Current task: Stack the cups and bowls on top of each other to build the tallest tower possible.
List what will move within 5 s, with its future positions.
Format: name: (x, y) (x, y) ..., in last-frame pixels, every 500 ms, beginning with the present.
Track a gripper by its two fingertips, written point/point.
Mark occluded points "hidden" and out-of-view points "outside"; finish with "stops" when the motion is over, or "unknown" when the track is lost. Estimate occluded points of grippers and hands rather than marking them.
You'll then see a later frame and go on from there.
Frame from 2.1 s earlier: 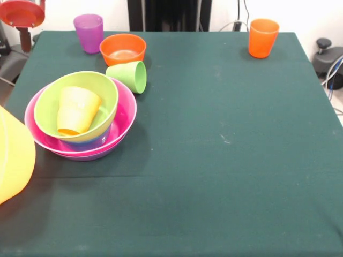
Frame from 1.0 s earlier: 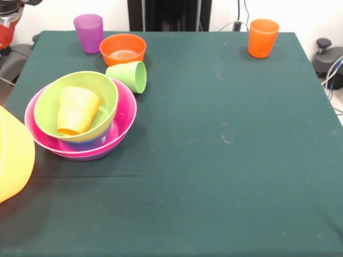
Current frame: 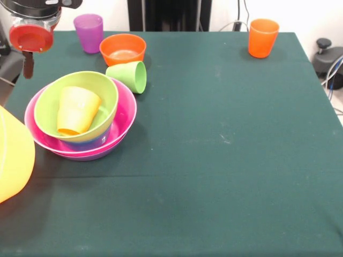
robot gripper: (28, 78)/(32, 67) (20, 78)/(24, 67) (6, 76)/(10, 66) (15, 88)/(19, 77) (26, 99)/(29, 87) (41, 98)/(42, 86) (59, 90)/(61, 79) (72, 92)/(74, 80) (77, 99)/(79, 87) (81, 108)/(82, 95) (89, 112)/(90, 100)

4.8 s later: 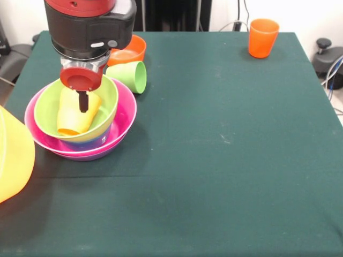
yellow cup: (78, 110) (78, 110) (78, 110) (78, 110) (77, 111) (77, 113) (76, 114) (80, 114) (92, 113) (83, 114) (82, 115)
green bowl: (77, 108) (77, 108) (77, 108) (77, 108) (76, 108) (75, 108) (75, 108) (78, 109) (88, 109) stops
blue bowl: (82, 125) (82, 125) (82, 125) (82, 125) (82, 125) (81, 126) (81, 126) (83, 126) (90, 125) stops
robot gripper: (84, 112)/(85, 100) (97, 113)/(97, 100) (100, 116)/(101, 103) (95, 122)/(97, 110) (100, 128)/(102, 117) (102, 131)/(104, 120) (104, 129)/(106, 118) (111, 125)/(112, 114) (126, 115)/(126, 103) (103, 103)/(105, 91) (91, 92)/(93, 81)

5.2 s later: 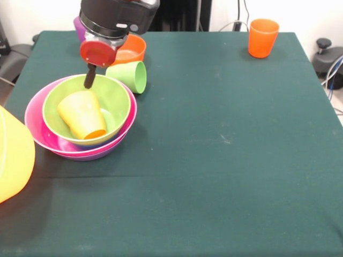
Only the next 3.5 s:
robot gripper: (87, 88)/(90, 77) (77, 86)/(81, 75) (61, 92)/(65, 81) (66, 94)/(70, 84) (71, 90)/(73, 85) (71, 92)/(73, 87) (71, 92)/(73, 87) (72, 90)/(75, 85)

